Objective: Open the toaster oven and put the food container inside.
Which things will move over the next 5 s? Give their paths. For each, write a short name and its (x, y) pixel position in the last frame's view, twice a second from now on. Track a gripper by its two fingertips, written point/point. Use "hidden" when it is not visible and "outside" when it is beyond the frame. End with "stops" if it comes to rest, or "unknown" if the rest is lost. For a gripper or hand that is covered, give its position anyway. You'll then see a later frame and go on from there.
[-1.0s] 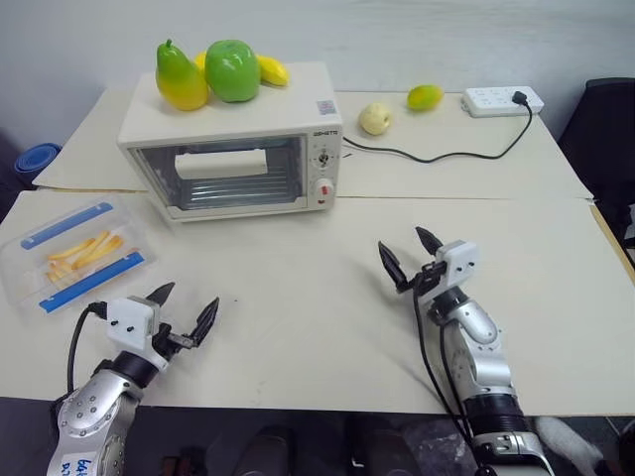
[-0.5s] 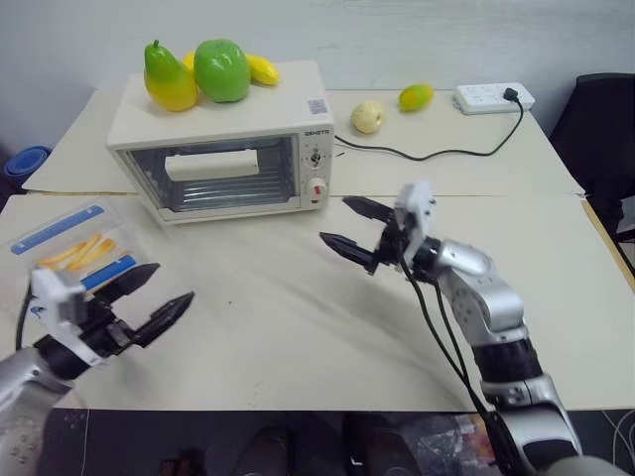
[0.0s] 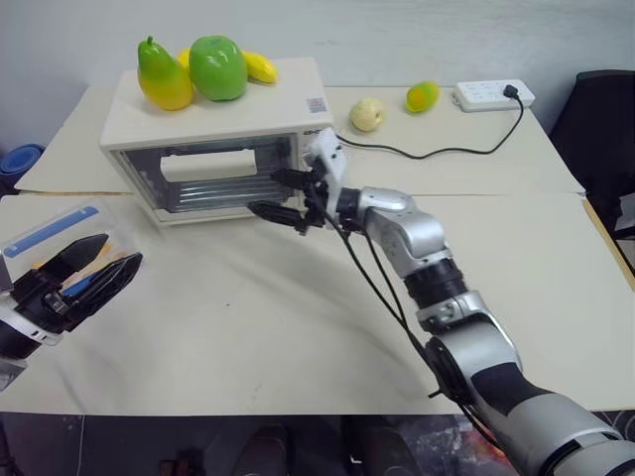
glass toaster oven door with white handle: (207, 178) (204, 192) (214, 226) (220, 242) (229, 249) (235, 248) (238, 249) (229, 251) stops
clear food container with blue clips: (62, 260) (62, 260) (56, 263) (54, 264) (62, 259) (70, 256) (74, 255) (58, 259) (52, 251) (138, 229) (214, 231)
left gripper: (108, 235)/(142, 254) (78, 241)/(116, 251) (101, 196)/(116, 201) (178, 231)/(180, 235) (161, 272)/(173, 275) (100, 287)/(128, 290) outside (5, 271)/(6, 276) (1, 282)/(2, 286) (84, 241)/(84, 245) (157, 221)/(158, 225)
right gripper: (270, 176)/(247, 205) (243, 190)/(221, 231) (253, 237)/(244, 283) (292, 258)/(283, 302) (353, 257)/(340, 302) (357, 239)/(341, 288) (345, 232)/(328, 285) (346, 225)/(327, 276) (351, 224)/(329, 273) (352, 232)/(331, 279) (344, 241)/(326, 286)

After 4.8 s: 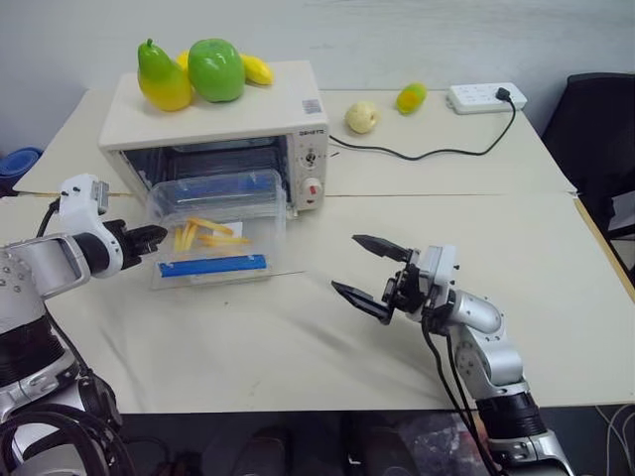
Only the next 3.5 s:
glass toaster oven door with white handle: (229, 251) (217, 255) (222, 253) (222, 254) (218, 255) (214, 257) (199, 202) (201, 180)
clear food container with blue clips: (216, 228) (209, 236) (219, 216) (212, 194) (207, 189) (201, 184) (204, 184) (210, 181)
left gripper: (166, 230)/(166, 234) (144, 207)/(146, 211) (174, 236)/(176, 240) (172, 245)/(177, 254) (141, 266)/(157, 290) (111, 288)/(136, 326) (77, 272)/(109, 307) (99, 255)/(137, 289)
right gripper: (352, 237)/(331, 283) (331, 246)/(317, 291) (279, 242)/(276, 257) (271, 234)/(272, 237) (289, 249)/(290, 252) (308, 264)/(309, 267) (284, 205)/(283, 209) (352, 228)/(346, 253)

